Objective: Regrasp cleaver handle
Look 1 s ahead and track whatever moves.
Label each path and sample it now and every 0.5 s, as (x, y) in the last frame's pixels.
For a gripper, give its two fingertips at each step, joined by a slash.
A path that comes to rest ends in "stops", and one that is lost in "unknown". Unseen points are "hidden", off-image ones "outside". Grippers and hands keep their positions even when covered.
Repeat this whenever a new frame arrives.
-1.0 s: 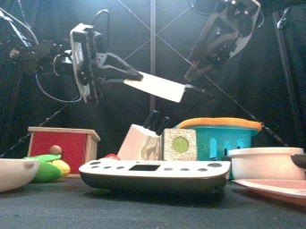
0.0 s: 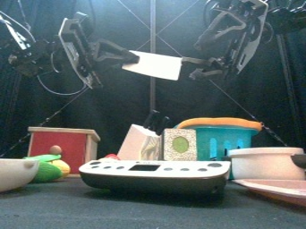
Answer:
left gripper: (139, 59)/(136, 62) (139, 60)/(136, 63) (139, 57)/(132, 69)
right gripper: (195, 46)/(190, 76) (194, 61)/(192, 70) (194, 65)/(193, 72)

